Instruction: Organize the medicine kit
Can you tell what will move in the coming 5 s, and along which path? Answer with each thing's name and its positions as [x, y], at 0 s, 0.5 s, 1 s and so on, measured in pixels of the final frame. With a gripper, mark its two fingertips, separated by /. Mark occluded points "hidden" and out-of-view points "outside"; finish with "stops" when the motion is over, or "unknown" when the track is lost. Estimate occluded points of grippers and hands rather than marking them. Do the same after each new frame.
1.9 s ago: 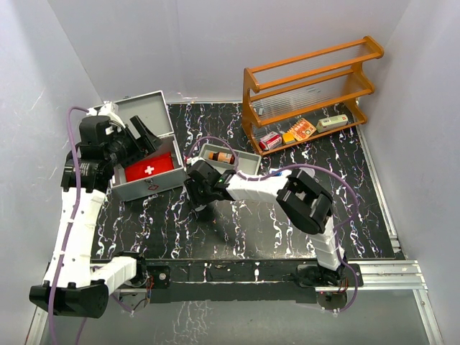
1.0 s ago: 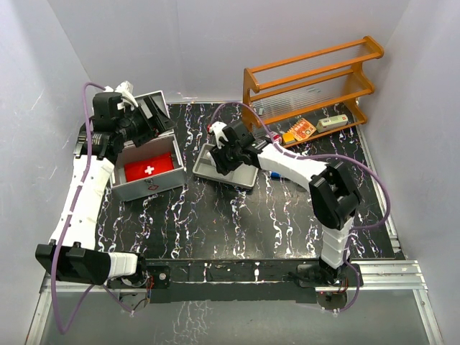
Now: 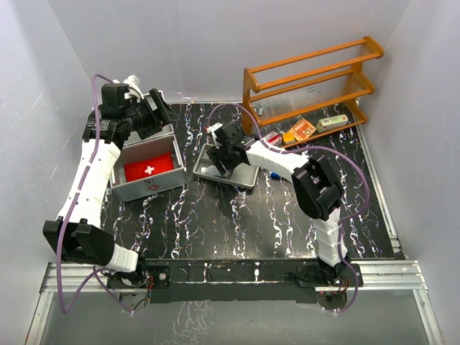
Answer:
small blue and white bottle: [280, 174] [280, 174] [280, 174] [280, 174] [280, 174] [277, 174] [263, 164] [249, 172] [244, 172] stops
robot's left gripper: [162, 128]/[179, 117] [183, 130]/[199, 120] [205, 137]/[223, 134] [195, 140]/[215, 141] [199, 139]/[218, 140] [200, 132]/[219, 133] [200, 141]/[219, 141] [193, 143]/[213, 143] [188, 144]/[209, 144] [178, 153]/[200, 150] [171, 161]/[192, 156]
robot's right gripper: [221, 170]/[234, 161] [244, 158]/[261, 158] [274, 159]/[287, 169] [283, 164]/[291, 178] [282, 170]/[288, 181] [281, 171]/[284, 174] [267, 156]/[271, 159] [249, 166]/[254, 167] [243, 163]/[255, 164] [229, 163]/[238, 163] [215, 165]/[223, 163]

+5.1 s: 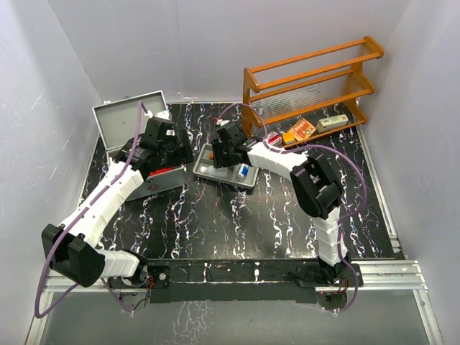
grey metal medicine case: [142, 148] [142, 148] [142, 148] [142, 148] [142, 148] [142, 148] [142, 148] [142, 148] [143, 147] [152, 142] [169, 148]
red first aid pouch: [149, 169] [149, 169] [149, 169] [149, 169] [149, 169] [149, 169] [149, 169] [149, 169] [150, 167] [160, 163] [173, 171]
grey divided tray: [227, 166] [227, 166] [227, 166] [227, 166] [227, 166] [226, 169] [226, 175] [229, 181] [229, 181] [238, 187] [247, 177]
white medicine bottle: [214, 170] [214, 170] [214, 170] [214, 170] [213, 171] [211, 171] [210, 173] [213, 178] [214, 178] [222, 180] [229, 170]
small blue and white bottle: [244, 171] [244, 170] [244, 170] [244, 170] [243, 171] [240, 176] [237, 185] [240, 193] [240, 193] [247, 199] [255, 189]
robot's left gripper: [171, 161]/[192, 156] [170, 162]/[192, 157] [165, 161]/[187, 155] [160, 159]/[181, 152] [139, 165]/[161, 156] [122, 169]/[145, 157] [112, 171]/[135, 157] [102, 179]/[119, 168] [112, 172]/[118, 169] [123, 166]/[126, 165] [135, 166]/[139, 166]
robot's right gripper: [215, 165]/[223, 164] [219, 163]/[225, 160] [219, 165]/[225, 162] [221, 165]/[224, 163] [220, 166]/[223, 163] [220, 166]/[224, 164] [222, 174]/[224, 173] [226, 183]/[229, 181] [228, 182]/[230, 181] [237, 186]/[239, 185] [244, 174]/[245, 173]

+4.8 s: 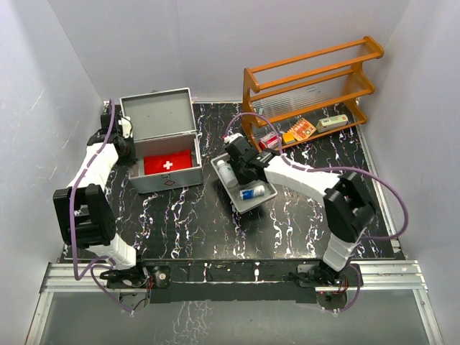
grey metal medicine case: [162, 142] [183, 159] [190, 169] [194, 175] stops
red first aid pouch: [167, 165] [185, 182] [190, 193] [193, 199] [193, 199] [193, 199] [193, 199] hidden hidden hidden hidden
grey divided tray: [244, 180] [251, 170] [244, 165] [230, 160] [204, 172] [193, 179] [187, 183] [187, 188] stops
white medicine bottle: [227, 173] [233, 163] [225, 158] [217, 158] [193, 174] [182, 183] [177, 188] [177, 194] [178, 198] stops
small blue and white bottle: [252, 192] [259, 184] [255, 181] [245, 178] [223, 184] [213, 186] [207, 188] [207, 193] stops
brown bottle with orange cap: hidden hidden hidden [230, 147] hidden [186, 170] [185, 170] [185, 175] [186, 179] stops
robot's left gripper: [131, 164]/[134, 163] [147, 174]/[150, 174] [155, 184]/[158, 184] [140, 164]/[158, 166] [109, 127]/[131, 117] [113, 124]/[133, 110] [119, 122]/[138, 108] [121, 121]/[142, 108] stops
robot's right gripper: [242, 179]/[243, 178] [247, 169]/[249, 168] [241, 163]/[243, 162] [226, 161]/[227, 160] [202, 174]/[204, 172] [190, 179]/[191, 177] [185, 182]/[186, 180] [186, 188]/[187, 186] [188, 192]/[189, 190] stops

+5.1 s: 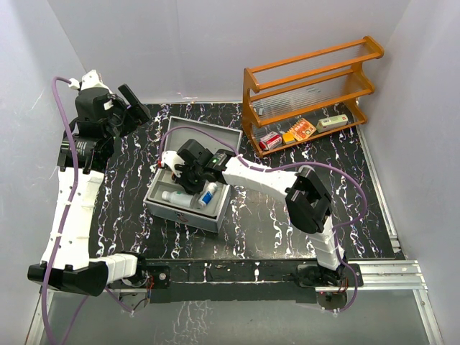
robot's left gripper: [125, 121]/[146, 108] [126, 123]/[147, 110] [126, 124]/[148, 111] [126, 124]/[148, 111] [126, 124]/[148, 111] [126, 124]/[148, 111] [126, 124]/[148, 111] [126, 124]/[149, 111] [137, 156]/[162, 145] [136, 183]/[156, 172] [144, 184]/[153, 178]
robot's right gripper: [186, 193]/[187, 191] [186, 193]/[187, 191] [186, 195]/[187, 193] [186, 195]/[187, 193] [187, 195]/[188, 193] [186, 195]/[187, 193] [184, 194]/[186, 189] [180, 180]/[187, 169] [206, 132]/[228, 125] [230, 129]/[252, 130] [234, 139]/[254, 140]

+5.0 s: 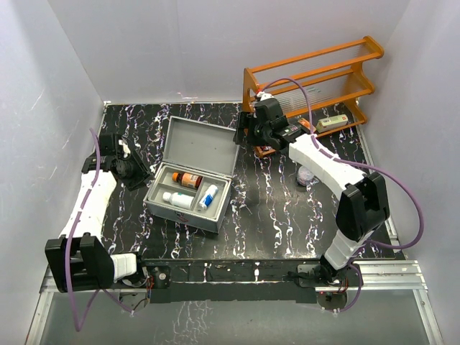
grey metal medicine case: [194, 175] [194, 174] [194, 173] [195, 172] [194, 173] [192, 181] [192, 186] [193, 189] [198, 182] [201, 174] [200, 172]
robot's left gripper: [145, 184]/[153, 178] [151, 184]/[155, 180] [152, 183]/[156, 181] [155, 182]/[158, 180] [156, 182]/[161, 177] [136, 175]/[143, 169] [131, 161]/[143, 152] [154, 182]/[164, 174] [159, 178]/[163, 175] [168, 186]/[172, 181] [148, 169]/[157, 163]
robot's right gripper: [234, 139]/[254, 140] [222, 137]/[241, 137] [224, 135]/[245, 136] [214, 140]/[232, 138] [211, 144]/[226, 133] [202, 165]/[216, 148] [204, 183]/[220, 164] [217, 180]/[235, 180] [226, 170]/[235, 170] [219, 140]/[226, 140] [220, 142]/[237, 141]

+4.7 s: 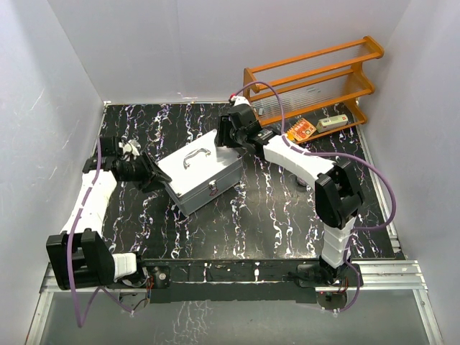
grey metal medicine case: [200, 172] [200, 172] [200, 172] [204, 175] [207, 177] [209, 177] [211, 178] [211, 175] [214, 174] stops
robot's left gripper: [164, 185]/[170, 179] [142, 159]/[156, 152] [159, 162]/[171, 154] [167, 174]/[175, 167] [172, 181]/[179, 176] stops
robot's right gripper: [215, 141]/[227, 141] [231, 141]/[250, 138] [221, 194]/[236, 185] [217, 190]/[232, 182] [225, 199]/[238, 189] [233, 200]/[244, 191] [230, 196]/[243, 186] [233, 184]/[245, 178] [241, 179]/[249, 175] [243, 178]/[254, 172] [246, 175]/[257, 170]

